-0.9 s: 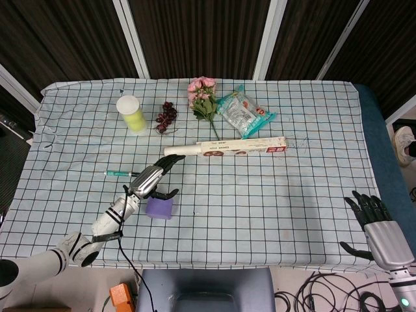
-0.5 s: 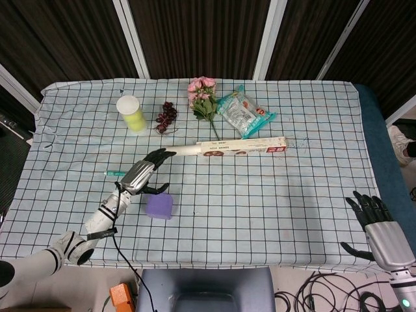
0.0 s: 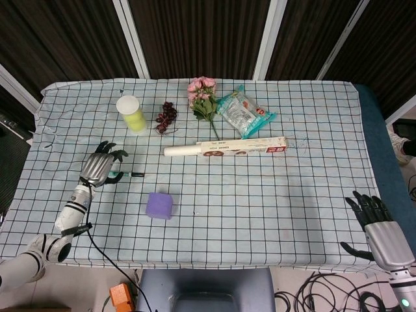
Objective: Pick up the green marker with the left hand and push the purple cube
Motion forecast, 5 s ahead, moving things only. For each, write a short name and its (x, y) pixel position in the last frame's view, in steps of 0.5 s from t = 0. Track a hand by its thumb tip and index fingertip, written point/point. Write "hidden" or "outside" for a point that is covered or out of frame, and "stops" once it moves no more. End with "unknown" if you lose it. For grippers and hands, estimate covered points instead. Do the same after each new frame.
green marker with black cap: (124, 174) (124, 174) (124, 174) (124, 174) (124, 174) (116, 185) (121, 202) (130, 203) (147, 210) (159, 211) (149, 207)
purple cube: (159, 205) (159, 205) (159, 205) (159, 205) (159, 205) (159, 205) (159, 205) (163, 206) (179, 209) (189, 208) (193, 208)
left robot hand: (122, 173)/(127, 155) (123, 178)/(128, 163) (122, 178)/(125, 167) (122, 177)/(123, 170) (121, 177)/(122, 170) (113, 188)/(113, 182) (118, 205)/(118, 198) (127, 206)/(129, 200) (144, 212)/(146, 206) (156, 213)/(157, 207) (146, 209)/(147, 203)
right robot hand: (341, 244)/(346, 198) (341, 244)/(345, 198) (341, 244)/(345, 198) (342, 243)/(347, 198) (342, 242)/(347, 198) (340, 243)/(346, 198) (336, 244)/(339, 199) (336, 246)/(338, 200) (337, 246)/(339, 201) (337, 250)/(338, 204) (336, 252)/(337, 206)

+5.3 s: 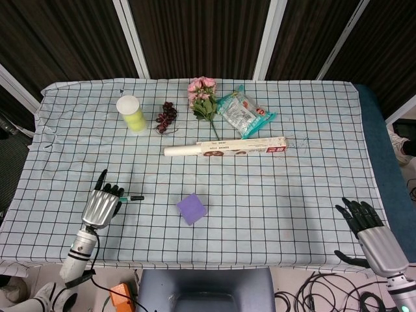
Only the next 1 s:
green marker with black cap: (123, 199) (114, 195) (113, 192)
left robot hand: (120, 202)/(121, 196) (110, 200)/(113, 187) (86, 216)/(86, 187)

